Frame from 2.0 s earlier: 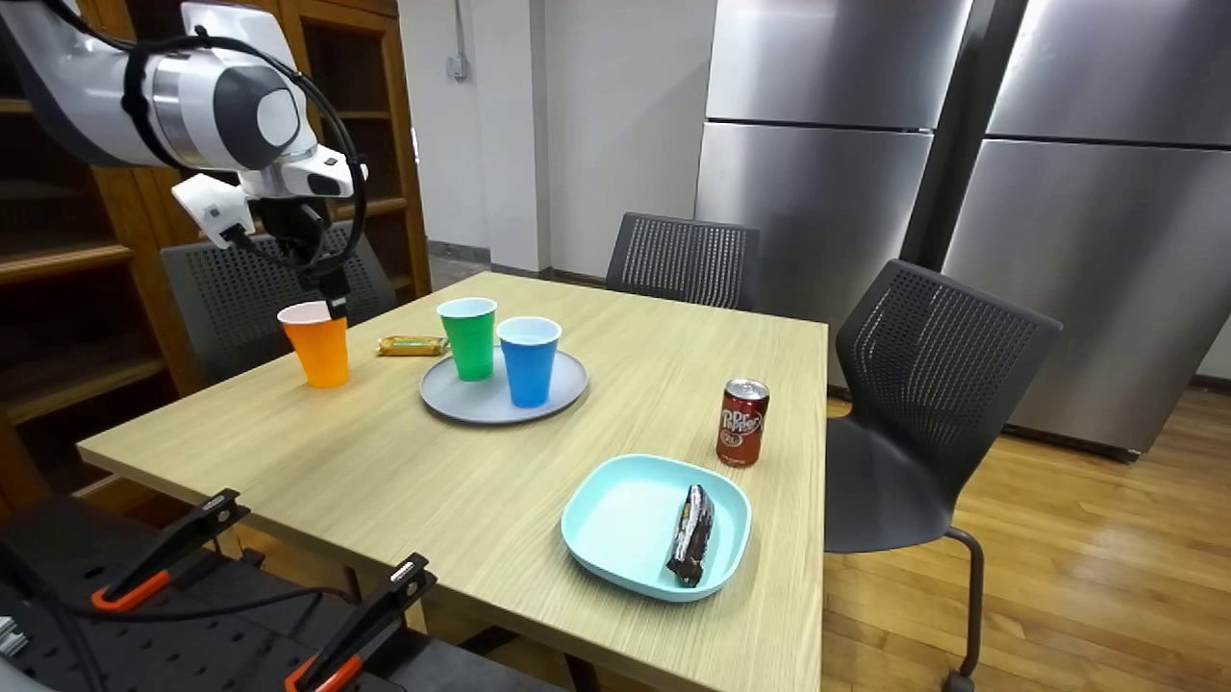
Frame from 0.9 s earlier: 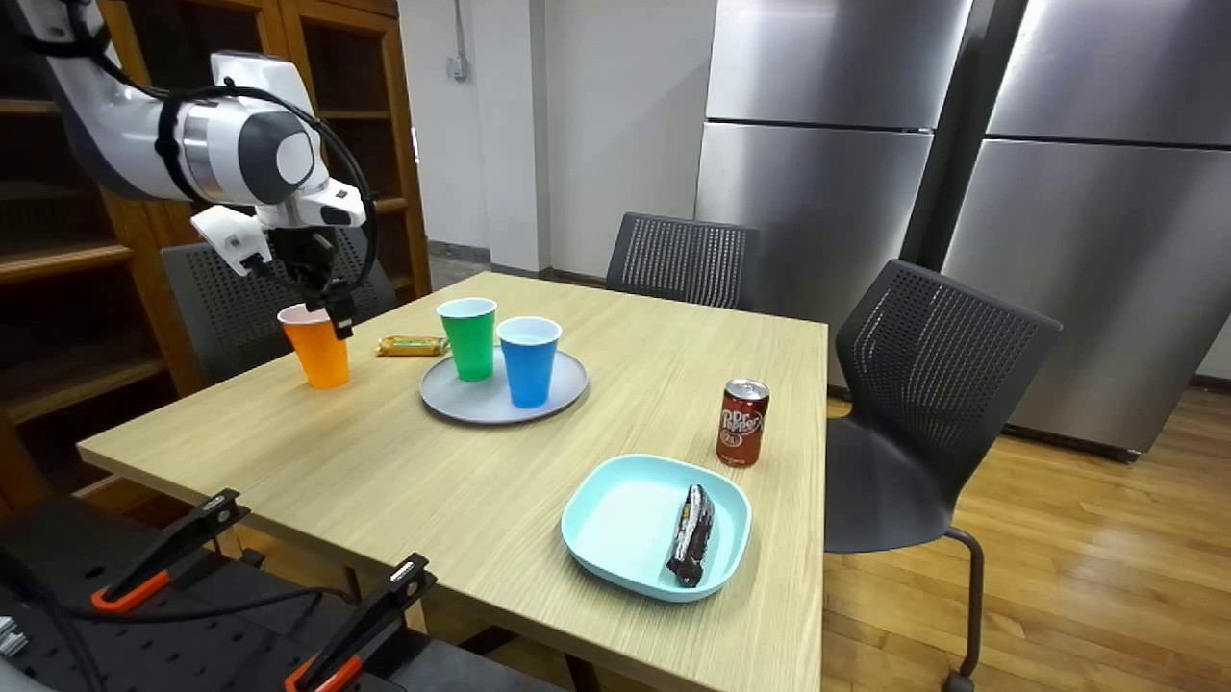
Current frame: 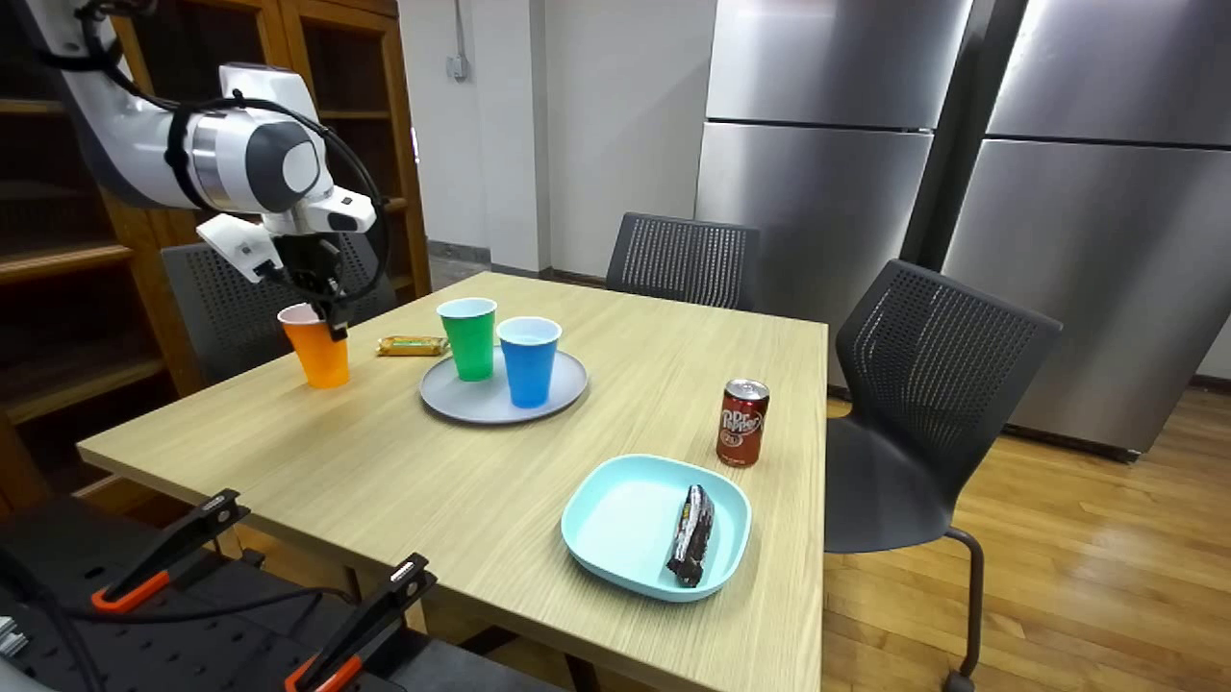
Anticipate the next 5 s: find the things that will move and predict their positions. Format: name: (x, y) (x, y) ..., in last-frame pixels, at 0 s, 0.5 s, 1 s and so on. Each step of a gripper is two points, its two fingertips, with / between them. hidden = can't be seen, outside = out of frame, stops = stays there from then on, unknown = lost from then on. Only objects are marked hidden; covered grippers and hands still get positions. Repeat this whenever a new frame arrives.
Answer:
orange plastic cup: (317, 344) (319, 346) (339, 336) (360, 324) (383, 324) (408, 333) (433, 343) (442, 347) (448, 350) (454, 354) (457, 361)
gripper: (342, 338)/(331, 331) (337, 334)/(335, 333) (335, 322)/(333, 321) (360, 308)/(358, 307) (417, 310)/(414, 309) (442, 323)/(440, 322) (457, 329)/(454, 328) (468, 338)/(466, 337) (474, 344)/(471, 343) stops

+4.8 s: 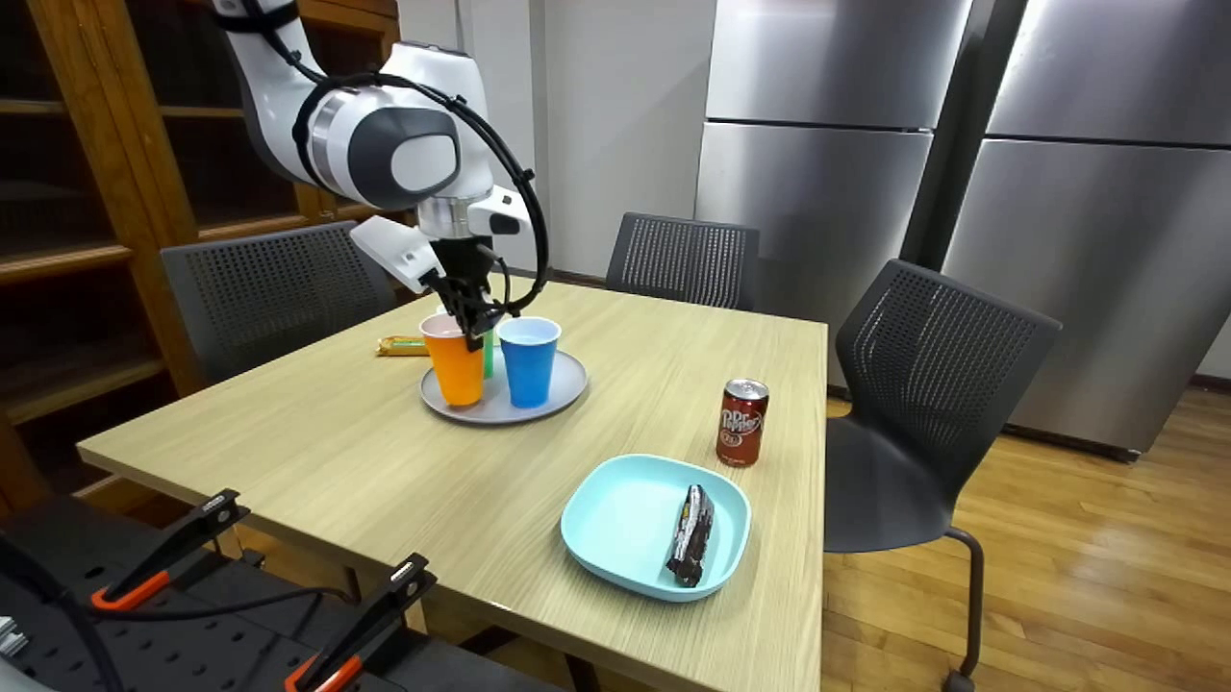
gripper: (475, 349)/(473, 348) (478, 354)/(476, 352) (483, 358)/(470, 350) (495, 356)/(460, 333) (486, 329)/(444, 304) (445, 283)/(398, 260) (407, 268)/(361, 243) (402, 267)/(355, 243) (395, 272)/(352, 246) (375, 287)/(343, 259) (372, 286)/(348, 260)

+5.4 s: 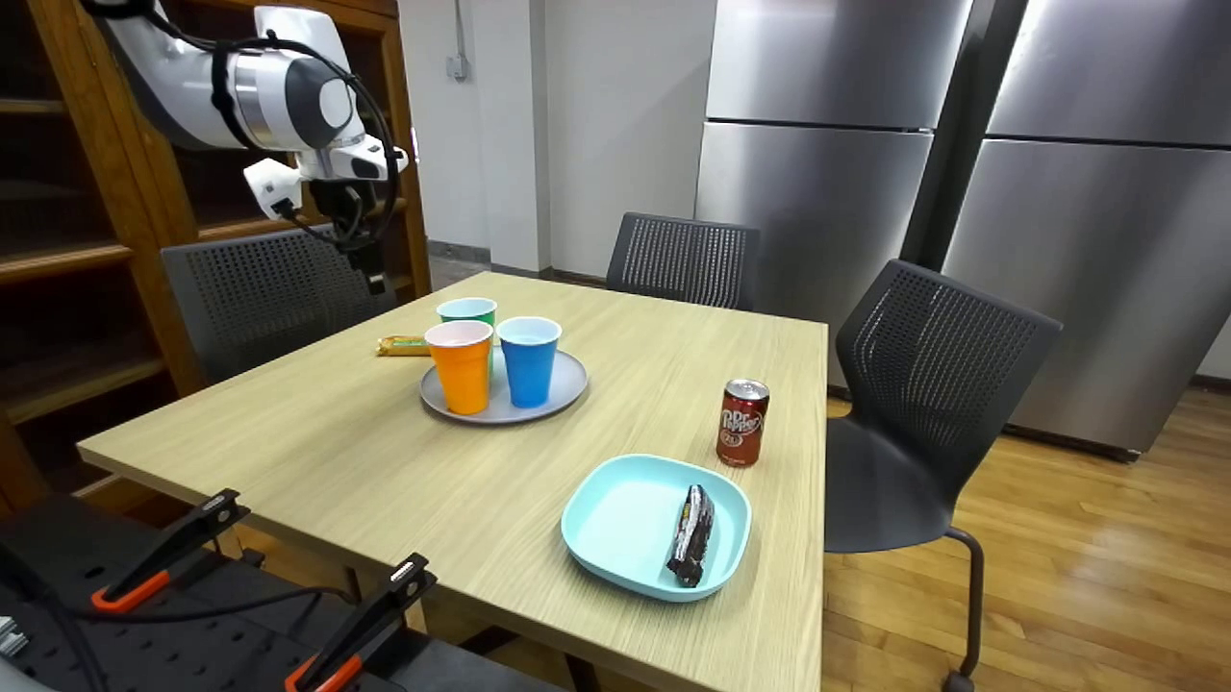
gripper: (380, 292)/(359, 269) (400, 305)/(381, 283) (406, 321)/(390, 299) (409, 335)/(395, 314) (413, 347)/(400, 325) (416, 353)/(408, 331) (416, 355)/(410, 334) stops

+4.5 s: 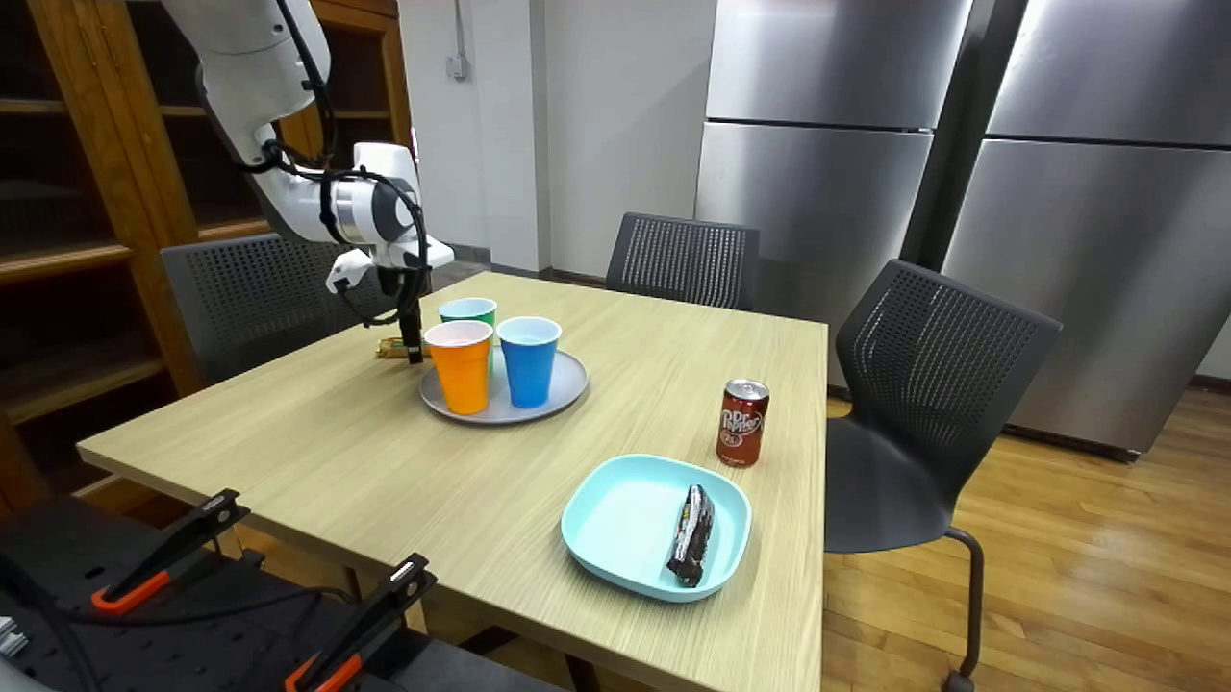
granola bar in yellow-green wrapper: (412, 348) (412, 348) (408, 350) (397, 344) (385, 319) (372, 298) (360, 277) (373, 259) (399, 255) (443, 257) (502, 263)
gripper: (419, 362)/(416, 342) (420, 359)/(417, 340) (420, 355)/(418, 346) (409, 351)/(408, 341) (398, 326)/(395, 317) (385, 304)/(379, 296) (377, 282)/(370, 274) (388, 262)/(379, 255) (414, 258)/(406, 249) (460, 265)/(453, 254) (520, 271)/(513, 259)

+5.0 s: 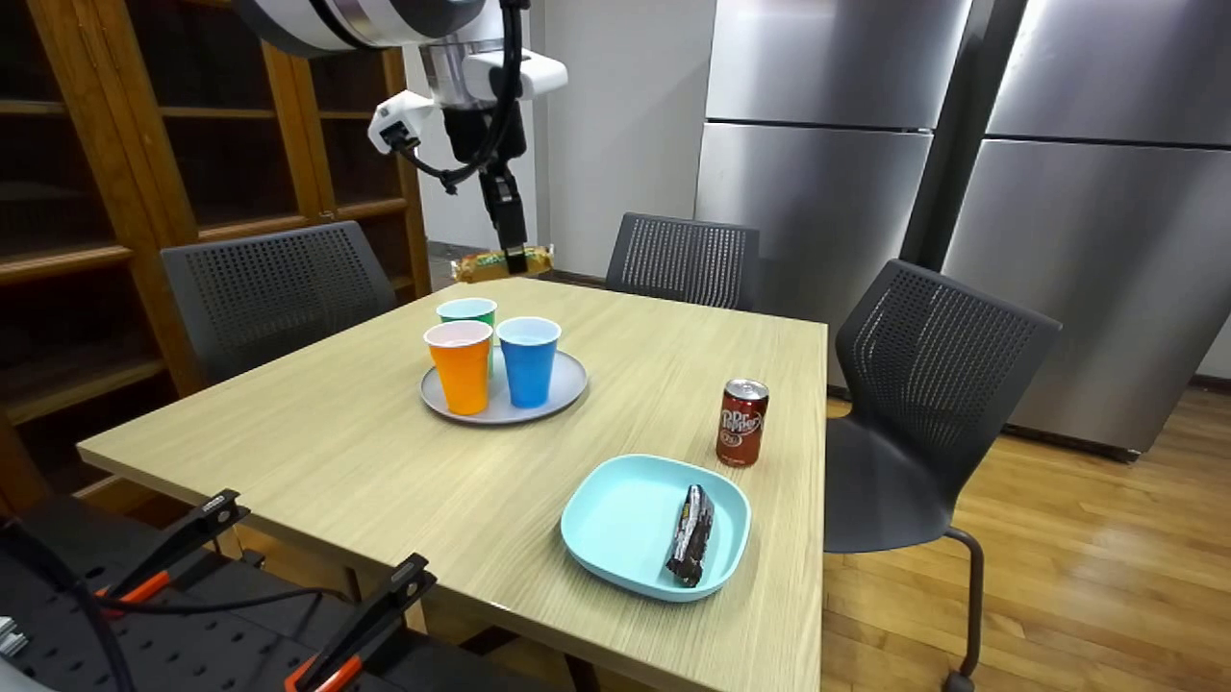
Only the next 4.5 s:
granola bar in yellow-green wrapper: (502, 263) (567, 292) (597, 357) (624, 415) (651, 455) (646, 481) (627, 491) (623, 499) (620, 507) (617, 511)
gripper: (520, 271)/(513, 259) (587, 299)/(575, 287) (620, 366)/(604, 353) (648, 429)/(625, 414) (683, 469)/(655, 454) (675, 491)/(644, 480) (651, 496)/(621, 488) (665, 487)/(609, 471) (610, 427)/(557, 399) (559, 397)/(512, 363)

